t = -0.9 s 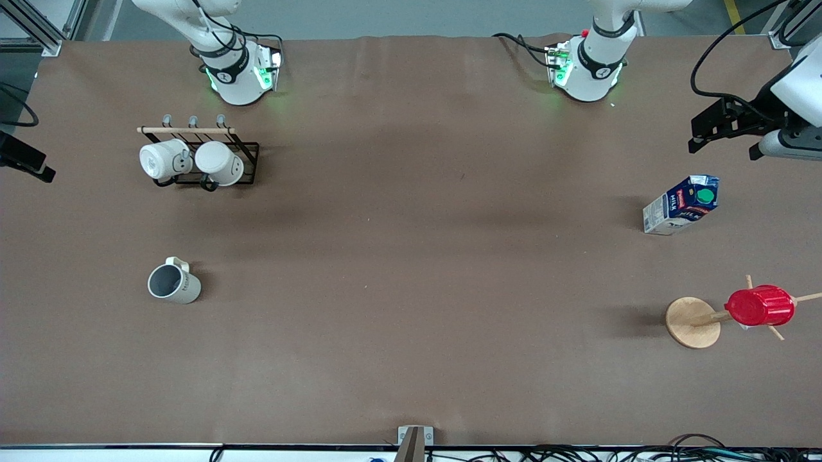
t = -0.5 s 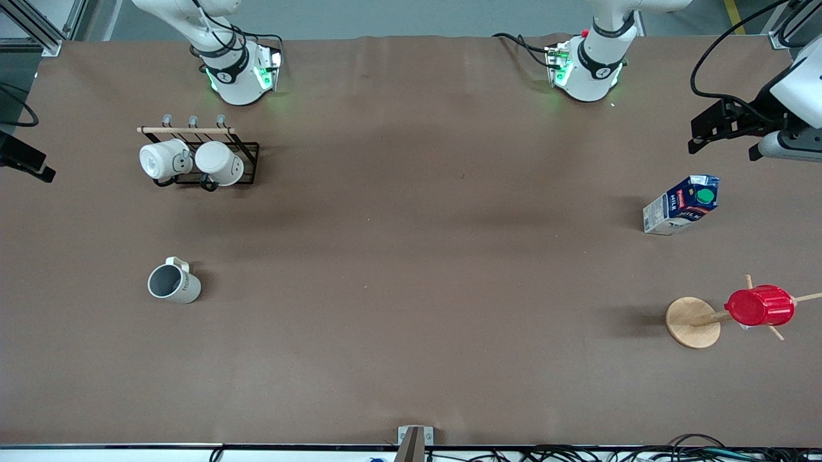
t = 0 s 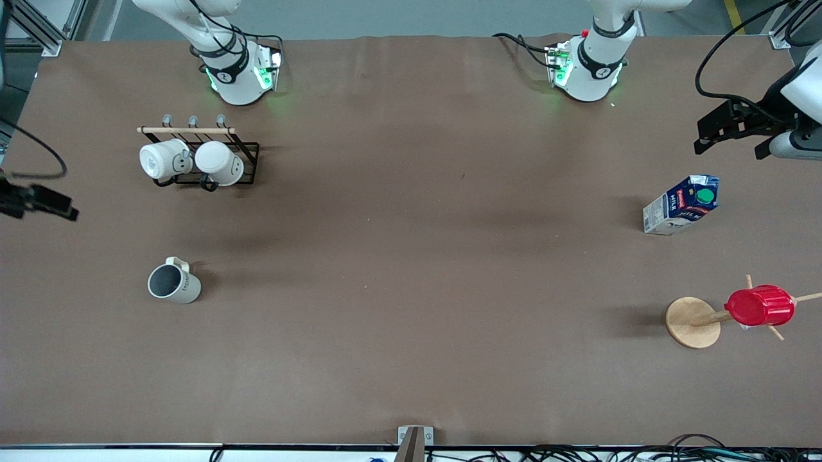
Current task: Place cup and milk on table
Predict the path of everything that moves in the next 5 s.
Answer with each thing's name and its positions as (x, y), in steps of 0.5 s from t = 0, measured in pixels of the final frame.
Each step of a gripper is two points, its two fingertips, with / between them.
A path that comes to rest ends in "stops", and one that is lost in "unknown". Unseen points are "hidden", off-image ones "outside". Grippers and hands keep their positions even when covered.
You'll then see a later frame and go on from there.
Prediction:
grey mug: (173, 281) (173, 281) (173, 281) (173, 281) (174, 280) (193, 268) (296, 250) (370, 246) (403, 237) stops
blue and white milk carton: (679, 205) (679, 205) (679, 205) (679, 205) (679, 205) (679, 205) (679, 205) (685, 227) (633, 245) hidden hidden
robot's left gripper: (698, 151)/(754, 155) (718, 172)/(773, 172) (709, 213)/(757, 213) (676, 216)/(717, 216) (680, 207)/(719, 207) (684, 202)/(722, 202) (681, 199)/(710, 199) (696, 217)/(714, 218) (645, 233)/(664, 235) (555, 226)/(573, 228) (491, 223)/(508, 224)
robot's right gripper: (27, 216)/(76, 218) (89, 271)/(130, 270) (124, 280)/(160, 280) (139, 285)/(165, 284) (153, 286)/(155, 286) (164, 270)/(166, 270) (277, 250)/(279, 250) (357, 242)/(359, 243) (389, 233)/(391, 233) (379, 234)/(400, 238) (285, 241)/(321, 258)

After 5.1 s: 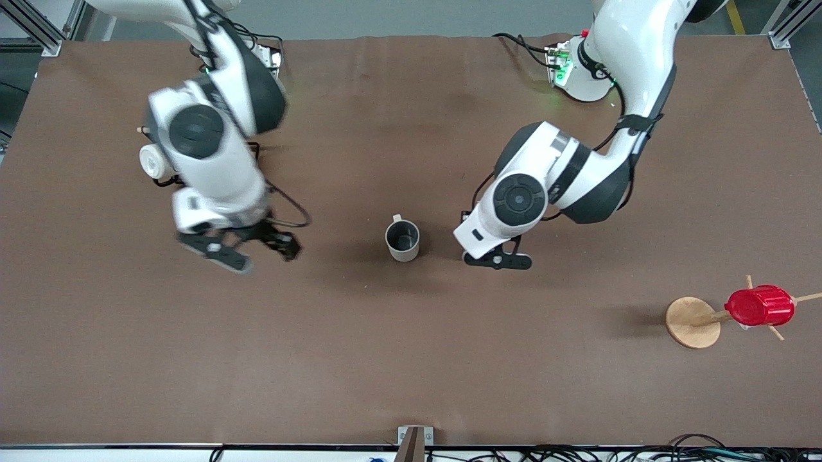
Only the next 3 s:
robot's left gripper: (481, 224)/(498, 225) (450, 223)/(466, 224) (446, 220)/(463, 220) (444, 225)/(485, 225) (500, 189)/(548, 190) (594, 158)/(647, 159) (691, 133)/(746, 134)
robot's right gripper: (249, 239)/(287, 257) (84, 235)/(130, 250) (11, 177)/(63, 188) stops

